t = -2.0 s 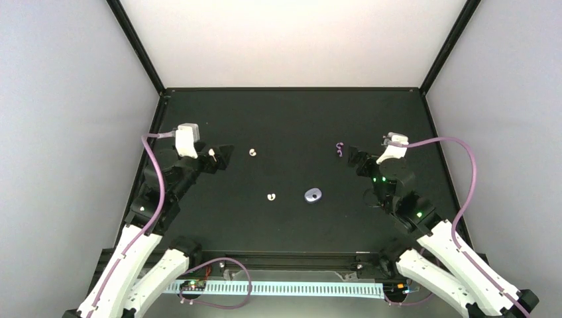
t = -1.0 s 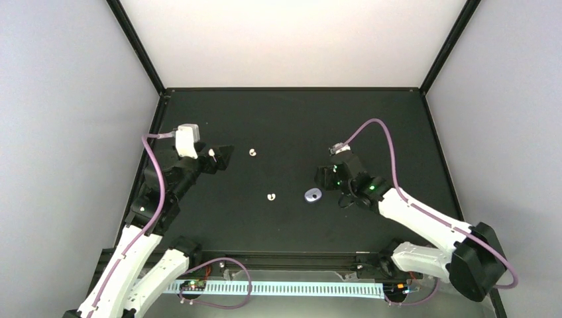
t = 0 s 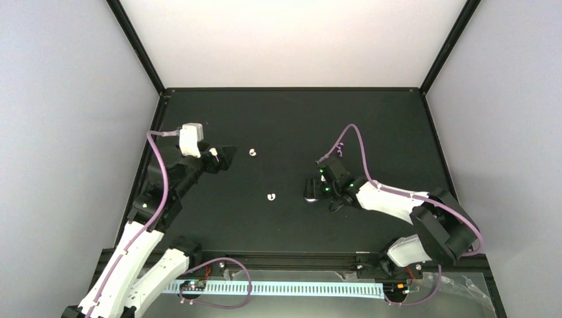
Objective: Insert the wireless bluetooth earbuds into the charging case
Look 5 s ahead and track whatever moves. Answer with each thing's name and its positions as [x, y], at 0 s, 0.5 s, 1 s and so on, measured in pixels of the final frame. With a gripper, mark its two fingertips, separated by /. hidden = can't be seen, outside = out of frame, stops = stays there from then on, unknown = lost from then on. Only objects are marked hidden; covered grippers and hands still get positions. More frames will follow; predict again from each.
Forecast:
lavender charging case: [313, 195] hidden [307, 197] [307, 197] hidden hidden hidden hidden hidden [301, 190] [305, 221]
left gripper: [235, 149]/[236, 146] [236, 150]/[237, 147] [236, 150]/[237, 147] [236, 150]/[237, 147] [236, 151]/[237, 147] [236, 151]/[237, 147] [236, 151]/[237, 148] [236, 151]/[237, 148] [238, 153]/[239, 149] [255, 165]/[256, 162] [284, 185]/[285, 182]
right gripper: [304, 197]/[306, 180] [299, 200]/[302, 182] [299, 197]/[299, 180] [299, 196]/[296, 179] [299, 203]/[294, 187] [299, 210]/[293, 194] [299, 214]/[292, 199] [303, 214]/[293, 201] [303, 212]/[294, 200] [304, 199]/[299, 191] [307, 200]/[302, 194]

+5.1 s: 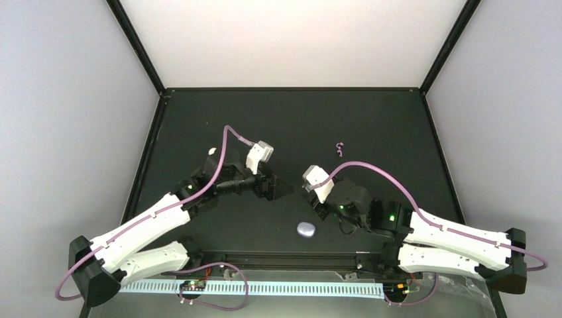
lavender charging case: [306, 229] [320, 259] [321, 256] [322, 256] [323, 256] [317, 241] [308, 217] [304, 206] hidden [303, 199] [303, 200]
left gripper: [292, 191]/[293, 187] [278, 185]/[279, 182] [265, 186]/[266, 184] stops
right gripper: [307, 200]/[303, 195] [306, 214]/[303, 206] [310, 239]/[310, 225] [314, 250]/[309, 235] [317, 260]/[308, 246] [313, 248]/[302, 234] [303, 224]/[293, 209] [299, 214]/[289, 199] [300, 216]/[290, 202] [305, 213]/[295, 199] [299, 211]/[290, 197]

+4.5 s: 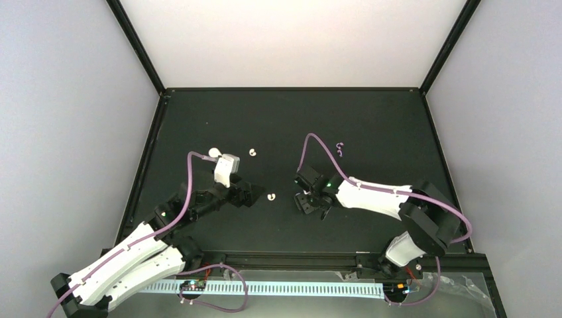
lavender charging case: [303, 199] [303, 200] [302, 200] hidden hidden hidden [297, 205] stops
right gripper: [305, 213]/[295, 199] [299, 211]/[290, 197] [292, 209]/[284, 195] [290, 211]/[282, 198] [290, 217]/[283, 203] [290, 213]/[284, 197] [296, 198]/[291, 182] [303, 199]/[298, 182] [304, 206]/[300, 190] [304, 211]/[299, 197] [291, 215]/[286, 200]

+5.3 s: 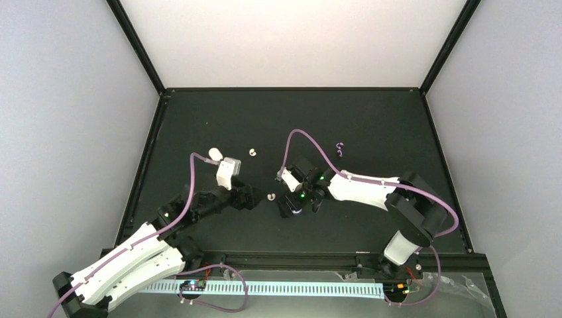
lavender charging case: [293, 207] hidden hidden hidden [302, 212] [301, 212] [303, 213] [305, 214] [304, 210] [300, 188] [301, 159]
left gripper: [265, 194]/[266, 191] [266, 194]/[267, 191] [266, 194]/[267, 191] [266, 194]/[267, 191] [266, 192]/[267, 189] [271, 191]/[272, 189] [268, 193]/[269, 190] [264, 194]/[265, 192] [265, 195]/[266, 192] [265, 192]/[265, 188] [267, 177]/[267, 169]
right gripper: [282, 217]/[277, 201] [287, 221]/[280, 206] [289, 221]/[280, 208] [292, 222]/[281, 210] [300, 219]/[292, 206] [301, 218]/[292, 206] [295, 218]/[285, 206] [296, 220]/[284, 207] [299, 218]/[288, 206] [296, 199]/[293, 187] [295, 165]/[304, 151]

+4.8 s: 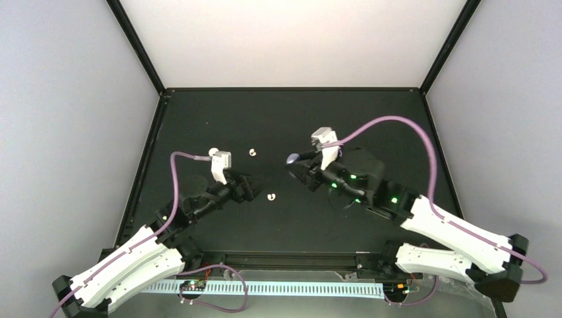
lavender charging case: [293, 160] [317, 156] [317, 156] [312, 157] [311, 157] [309, 157] [309, 157] [309, 156] [310, 155] [305, 151] [298, 166]
left gripper: [263, 186]/[260, 178] [275, 156]/[282, 150] [284, 149]/[291, 144] [291, 148]/[297, 145] [298, 155]/[302, 146] [300, 156]/[304, 147] [301, 155]/[305, 148] [303, 154]/[306, 149] [303, 153]/[306, 150] [299, 148]/[302, 146] [294, 163]/[297, 160]
right gripper: [288, 167]/[297, 156] [310, 162]/[318, 143] [311, 162]/[318, 141] [306, 163]/[314, 141] [306, 163]/[313, 140] [304, 163]/[311, 140] [305, 163]/[311, 141] [306, 163]/[312, 141] [308, 164]/[315, 141] [312, 170]/[324, 141] [306, 178]/[320, 153]

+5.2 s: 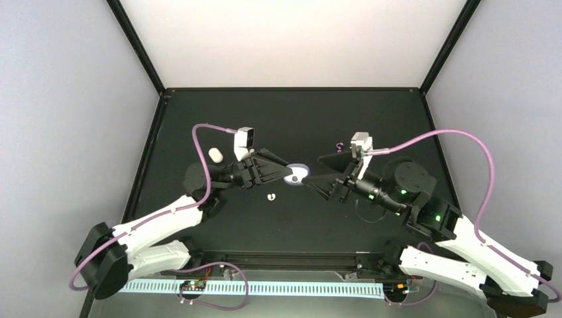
lavender charging case: [296, 174] [296, 182] [296, 184] [296, 185] [296, 186] [299, 182] [296, 179] [295, 178] [295, 176] [287, 178] [285, 183]
left gripper: [292, 171]/[295, 168] [293, 180]/[296, 176] [293, 182]/[296, 177] [293, 183]/[297, 176] [292, 184]/[298, 175] [293, 190]/[295, 176] [297, 190]/[293, 175] [298, 185]/[293, 173] [296, 183]/[293, 172] [291, 186]/[285, 174] [288, 192]/[282, 179]
right gripper: [302, 180]/[318, 158] [297, 187]/[308, 171] [297, 185]/[305, 176] [296, 187]/[304, 177] [295, 188]/[304, 178] [298, 184]/[307, 174] [296, 181]/[304, 171] [294, 181]/[303, 170] [295, 182]/[304, 169] [298, 184]/[307, 166] [289, 189]/[301, 168]

